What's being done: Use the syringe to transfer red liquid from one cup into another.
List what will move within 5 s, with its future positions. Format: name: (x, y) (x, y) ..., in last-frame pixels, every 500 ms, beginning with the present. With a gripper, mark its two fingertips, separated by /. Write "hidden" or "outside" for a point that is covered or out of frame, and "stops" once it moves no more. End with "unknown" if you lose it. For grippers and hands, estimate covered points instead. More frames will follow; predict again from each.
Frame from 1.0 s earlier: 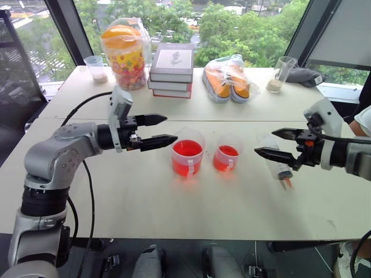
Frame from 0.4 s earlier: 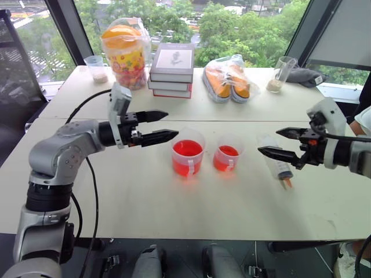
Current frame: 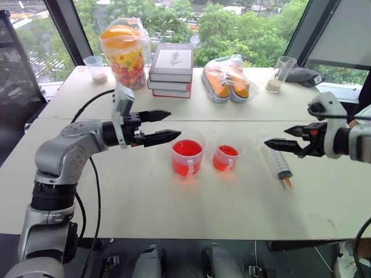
clear syringe with orange tip: (277, 159) (277, 159) (277, 148) (277, 129) (244, 117) (211, 128) (192, 136) (194, 137) (194, 136) (194, 133) (194, 130)
left gripper: (172, 114)/(181, 133) (175, 117)/(185, 137) (174, 117)/(185, 137) (172, 114)/(183, 135) (174, 107)/(185, 128) (180, 103)/(189, 124) (189, 105)/(196, 127) (200, 112)/(206, 131) (200, 111)/(203, 118) (199, 106)/(202, 109) (199, 101)/(201, 103)
right gripper: (264, 142)/(283, 131) (264, 150)/(270, 144) (261, 143)/(265, 139) (261, 124)/(266, 120) (229, 113)/(238, 107) (199, 124)/(211, 117) (181, 134)/(195, 123) (184, 135)/(197, 124) (183, 132)/(197, 123) stops

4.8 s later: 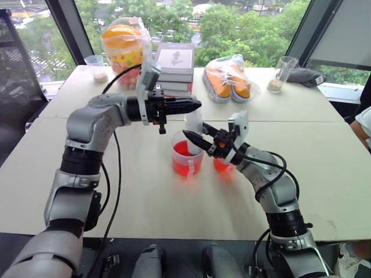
clear syringe with orange tip: (194, 131) (193, 129) (205, 101) (216, 74) (237, 86) (239, 112) (238, 113) (238, 115) (242, 111) (241, 107) (257, 95)
left gripper: (199, 102)/(202, 104) (198, 99)/(201, 101) (185, 98)/(191, 109) (172, 98)/(181, 117) (204, 86)/(213, 108) (243, 71)/(251, 96) (246, 79)/(252, 96) (245, 85)/(248, 92) (240, 96)/(243, 99) (217, 81)/(224, 94) (190, 88)/(199, 106)
right gripper: (183, 130)/(198, 120) (181, 131)/(197, 120) (191, 104)/(209, 95) (201, 77)/(221, 69) (222, 87)/(243, 80) (225, 111)/(244, 104) (225, 112)/(244, 104) (225, 112)/(244, 105) (230, 107)/(249, 99) (228, 103)/(248, 94) (243, 89)/(262, 81)

